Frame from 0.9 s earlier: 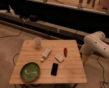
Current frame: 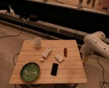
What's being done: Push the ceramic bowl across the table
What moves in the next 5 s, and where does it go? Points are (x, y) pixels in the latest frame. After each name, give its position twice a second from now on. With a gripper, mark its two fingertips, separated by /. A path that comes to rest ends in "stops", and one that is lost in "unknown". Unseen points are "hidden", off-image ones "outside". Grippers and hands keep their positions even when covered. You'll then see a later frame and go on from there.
robot's right gripper: (84, 63)/(81, 53) (84, 63)/(81, 53) (84, 63)/(81, 53) (84, 63)/(81, 53) (67, 60)/(63, 51) (58, 62)/(53, 53) (58, 62)/(53, 53) (55, 62)/(48, 53) (42, 61)/(33, 56) (33, 61)/(31, 60) (31, 63)/(30, 63)

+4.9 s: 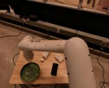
green ceramic bowl: (30, 72) (30, 72) (30, 72) (30, 72) (29, 69) (30, 66) (33, 63) (34, 60) (35, 57) (35, 54) (34, 54)
robot's right gripper: (31, 63)/(30, 62) (31, 63)/(30, 63) (31, 65)/(30, 65) (31, 66)/(30, 66) (33, 65)/(32, 65) (36, 62)/(35, 62) (38, 60)/(37, 59) (39, 56)/(39, 55) (35, 53)/(35, 53) (33, 52)/(32, 52) (33, 51)/(32, 51)

